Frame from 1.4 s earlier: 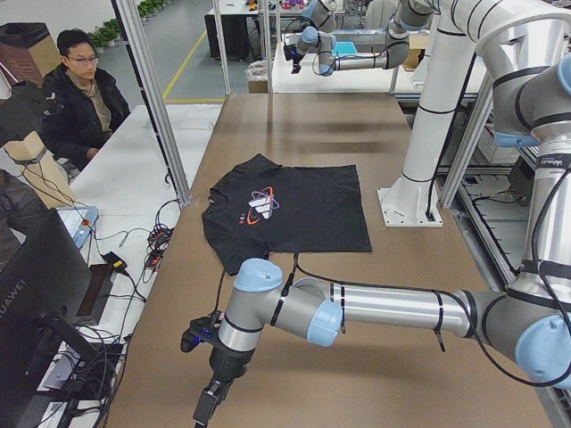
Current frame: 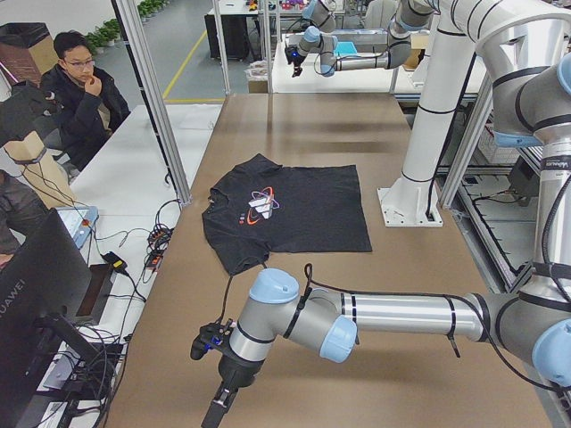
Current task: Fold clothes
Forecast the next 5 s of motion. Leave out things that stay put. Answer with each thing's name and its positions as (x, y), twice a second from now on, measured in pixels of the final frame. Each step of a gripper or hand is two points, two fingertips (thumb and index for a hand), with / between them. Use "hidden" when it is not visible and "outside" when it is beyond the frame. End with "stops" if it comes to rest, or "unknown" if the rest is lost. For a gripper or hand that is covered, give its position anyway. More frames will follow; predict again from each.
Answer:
left gripper: (203, 426)/(210, 426) (202, 425)/(209, 426) (201, 424)/(208, 426) (201, 422)/(207, 425) (201, 422)/(208, 425) (202, 421)/(208, 425) (202, 420)/(209, 424) (203, 420)/(209, 423) (203, 419)/(209, 423) (203, 418)/(210, 422) (204, 413)/(210, 416)
right gripper: (293, 76)/(298, 75) (284, 98)/(288, 97) (275, 120)/(279, 119) (267, 142)/(269, 141) (260, 152)/(263, 151) (258, 154)/(261, 154) (257, 154)/(259, 154) (257, 156)/(259, 156) (257, 163)/(259, 163) (257, 169)/(259, 169) (254, 172)/(256, 172)
seated onlooker's hand: (88, 81)/(94, 77) (88, 82)/(93, 77) (87, 82)/(93, 78) (87, 83)/(92, 78) (87, 84)/(92, 79) (90, 100)/(95, 98) (96, 122)/(99, 125) (99, 136)/(102, 142) outside outside outside

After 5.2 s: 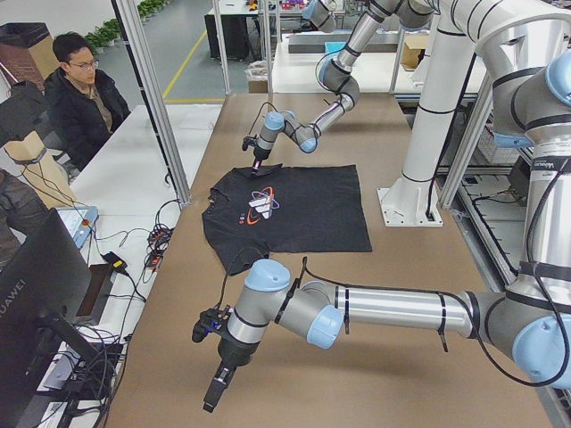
left gripper: (204, 409)/(211, 412) (211, 367)/(218, 370) (218, 324)/(226, 327) (219, 296)/(228, 300) (218, 278)/(228, 283) (218, 273)/(227, 278) (218, 273)/(226, 277) (228, 254)/(234, 257) (241, 231)/(245, 232) (242, 218)/(248, 220) (241, 214)/(250, 218)
right gripper: (252, 174)/(254, 174) (258, 178)/(260, 178) (264, 182)/(266, 182) (267, 185)/(270, 185) (269, 187)/(272, 187) stops

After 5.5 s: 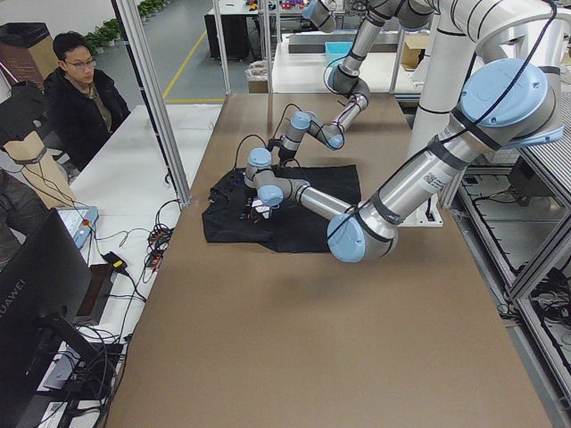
left gripper: (244, 217)/(252, 219) (286, 222)/(295, 223) (329, 227)/(338, 227) (335, 228)/(345, 228) (336, 229)/(346, 228) (337, 229)/(347, 228) (338, 230)/(349, 229) (350, 238)/(361, 237) (365, 247)/(375, 246) stops
right gripper: (275, 177)/(279, 178) (304, 174)/(308, 174) (333, 171)/(337, 170) (343, 169)/(346, 168) (349, 167)/(352, 167) (353, 166)/(357, 166) (354, 166)/(356, 166) (356, 164)/(358, 164) stops

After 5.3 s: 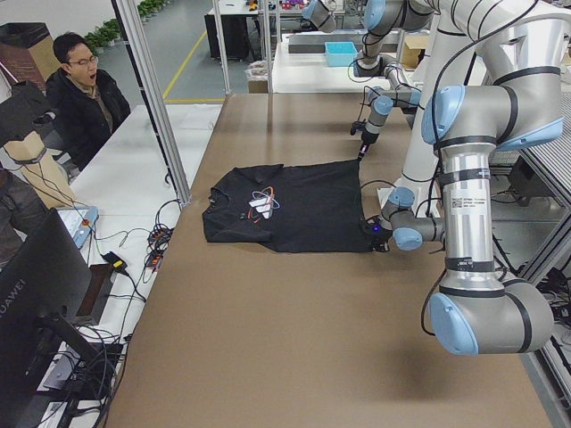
black printed T-shirt: (288, 206) (289, 204) (284, 205) (278, 205) (272, 206) (267, 205) (261, 204) stops
left gripper: (370, 250)/(374, 251) (370, 241)/(374, 242) (349, 234)/(353, 235) (324, 229)/(327, 230) (298, 223)/(301, 224) (279, 222)/(282, 223) (262, 221)/(264, 222) (264, 217)/(266, 218) (266, 213)/(269, 214) (258, 215)/(260, 216) (244, 220)/(247, 221)
right gripper: (358, 160)/(360, 160) (359, 158)/(360, 158) (344, 155)/(346, 155) (326, 152)/(328, 152) (308, 149)/(310, 149) (285, 144)/(288, 144) (264, 139)/(267, 139) (266, 135)/(269, 135) (269, 131)/(271, 131) (264, 134)/(267, 134) (256, 141)/(259, 141)

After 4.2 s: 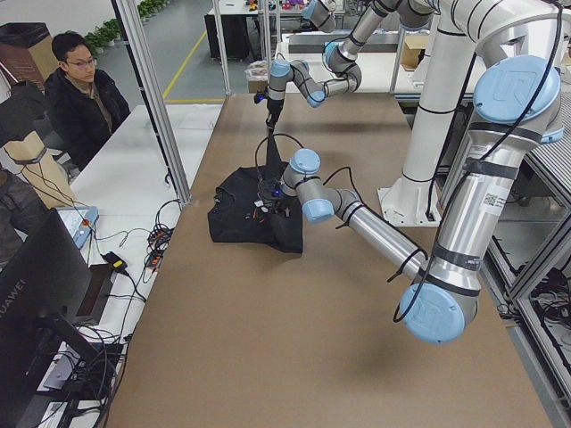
black printed T-shirt: (261, 203) (260, 204) (259, 205) (258, 206) (257, 207) (257, 207) (257, 207) (257, 207) (260, 206) (279, 199) (296, 193)
left gripper: (267, 212)/(269, 213) (253, 217)/(256, 218) (240, 221)/(243, 222) (229, 228)/(233, 228) (222, 239)/(228, 238) (221, 240)/(228, 239) (223, 237)/(232, 235) (228, 235)/(237, 234) (232, 234)/(242, 233) (234, 236)/(245, 234) (239, 236)/(250, 234)
right gripper: (269, 129)/(272, 129) (262, 136)/(264, 136) (254, 143)/(256, 143) (247, 147)/(250, 148) (241, 147)/(244, 150) (252, 149)/(255, 153) (281, 156)/(284, 159) (288, 161)/(291, 164) (298, 164)/(301, 167) (323, 159)/(326, 160) (346, 156)/(349, 156)

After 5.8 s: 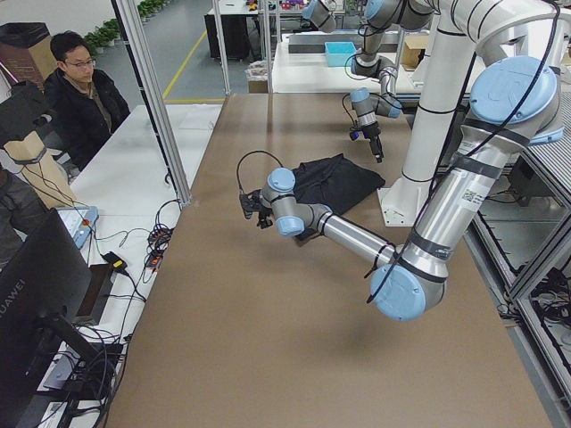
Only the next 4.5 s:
black printed T-shirt: (319, 191) (319, 191) (319, 191) (319, 191) (317, 192) (312, 196) (303, 200) (287, 202) (280, 204) (278, 205)
left gripper: (260, 227)/(270, 225) (281, 233)/(291, 231) (300, 239)/(309, 237) (301, 240)/(308, 240) (300, 241)/(303, 242) (285, 243)/(289, 244) (263, 237)/(266, 237) (225, 212)/(229, 213) (214, 206)/(222, 206) (216, 210)/(225, 208)
right gripper: (377, 161)/(382, 160) (365, 159)/(370, 158) (353, 157)/(359, 155) (351, 157)/(358, 155) (349, 158)/(356, 155) (347, 159)/(354, 156) (344, 159)/(351, 156) (338, 157)/(345, 154) (333, 159)/(340, 156) (330, 167)/(336, 164)

